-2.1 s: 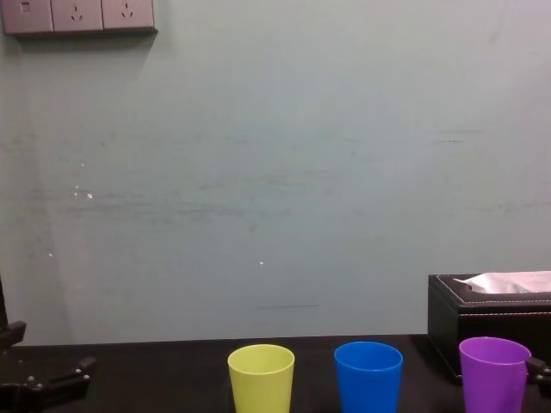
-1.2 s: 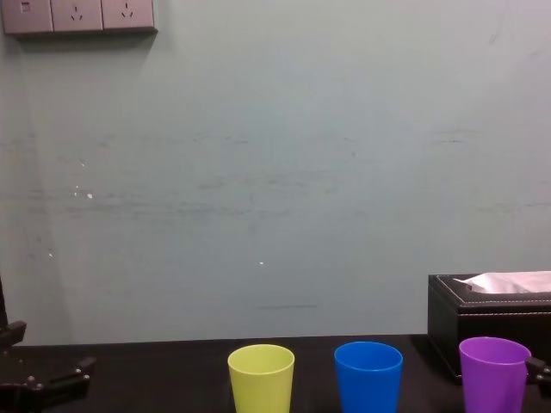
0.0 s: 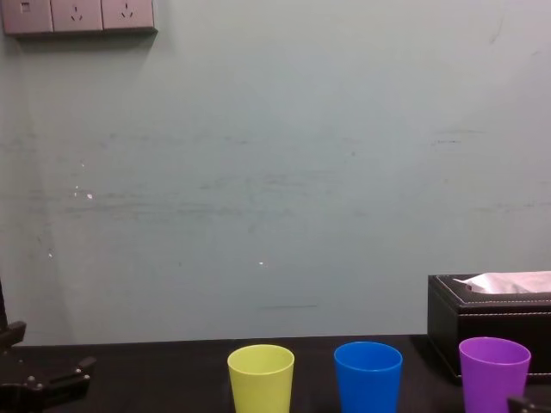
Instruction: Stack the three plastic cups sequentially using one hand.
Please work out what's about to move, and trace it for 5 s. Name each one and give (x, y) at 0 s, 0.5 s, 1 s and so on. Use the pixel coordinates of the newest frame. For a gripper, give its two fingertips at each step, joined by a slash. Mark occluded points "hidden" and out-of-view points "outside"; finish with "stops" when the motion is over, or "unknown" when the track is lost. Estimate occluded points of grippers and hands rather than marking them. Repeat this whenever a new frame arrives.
purple plastic cup: (493, 385) (493, 385) (493, 385) (493, 385) (493, 385) (493, 385) (493, 385) (495, 384) (495, 382) (470, 322) (430, 271)
right gripper: (511, 407)/(549, 378) (497, 411)/(549, 385) (486, 411)/(549, 386) (478, 410)/(543, 388) (472, 409)/(537, 388) (466, 407)/(532, 388) (463, 406)/(528, 387) (468, 404)/(508, 389) (468, 402)/(507, 388) (443, 340)/(479, 329) (403, 287)/(437, 279)

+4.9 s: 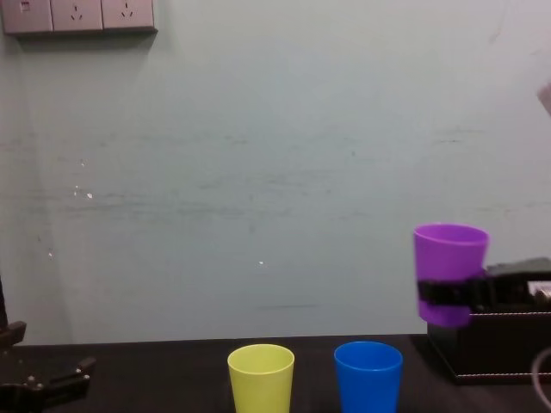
purple plastic cup: (449, 274) (359, 263) (295, 269) (266, 287) (257, 301) (259, 311) (257, 322) (257, 331) (259, 362) (261, 381) (261, 381)
right gripper: (422, 291)/(457, 282) (332, 279)/(362, 273) (269, 287)/(294, 279) (242, 308)/(264, 296) (234, 322)/(256, 308) (235, 332)/(257, 317) (233, 342)/(255, 327) (232, 344)/(258, 327) (228, 338)/(274, 313) (246, 328)/(303, 300) (293, 313)/(354, 287)

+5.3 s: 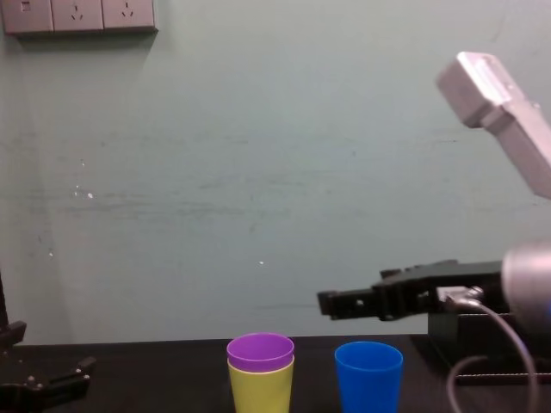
right gripper: (322, 304)/(384, 279) (351, 376)/(413, 345) (366, 409)/(432, 378) (357, 411)/(422, 390) (346, 411)/(409, 393) (340, 411)/(401, 395) (338, 411)/(399, 394) (337, 411)/(398, 393) (336, 411)/(396, 391) (335, 411)/(394, 391) (342, 411)/(374, 398)

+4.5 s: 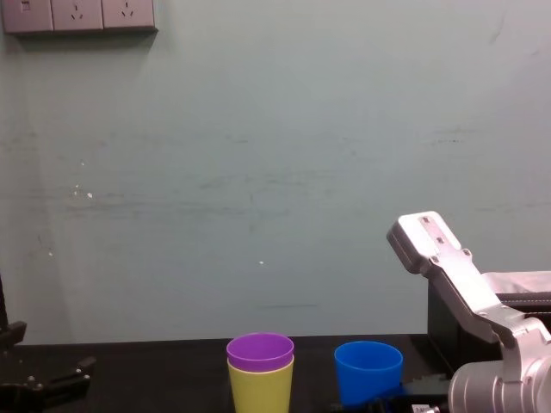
blue plastic cup: (368, 389) (370, 388) (370, 387) (368, 366) (366, 340) (342, 311) (314, 285) (297, 280) (285, 288) (273, 297) (265, 304)
right gripper: (335, 411)/(394, 391) (342, 411)/(374, 398) (342, 411)/(373, 398) (340, 391)/(371, 377) (338, 363)/(368, 350) (313, 333)/(342, 320) (284, 306)/(313, 293) (266, 300)/(295, 288) (254, 309)/(283, 296) (242, 318)/(270, 305) (234, 324)/(263, 311)

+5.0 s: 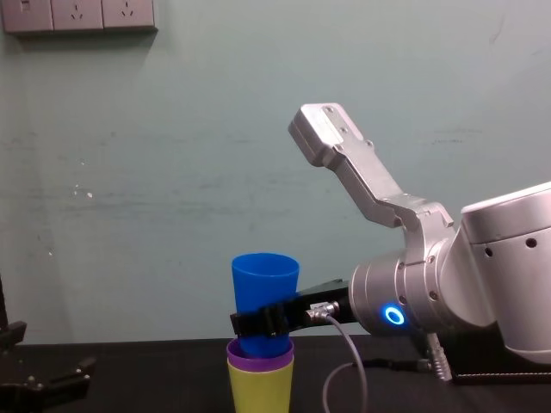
blue plastic cup: (265, 304) (266, 311) (263, 315) (261, 349) (261, 371) stops
right gripper: (234, 324)/(263, 311) (235, 332)/(263, 318) (232, 336)/(260, 321) (227, 339)/(267, 321) (224, 340)/(273, 319) (239, 322)/(296, 300) (288, 300)/(355, 280) (351, 313)/(423, 291) (378, 326)/(451, 302) stops

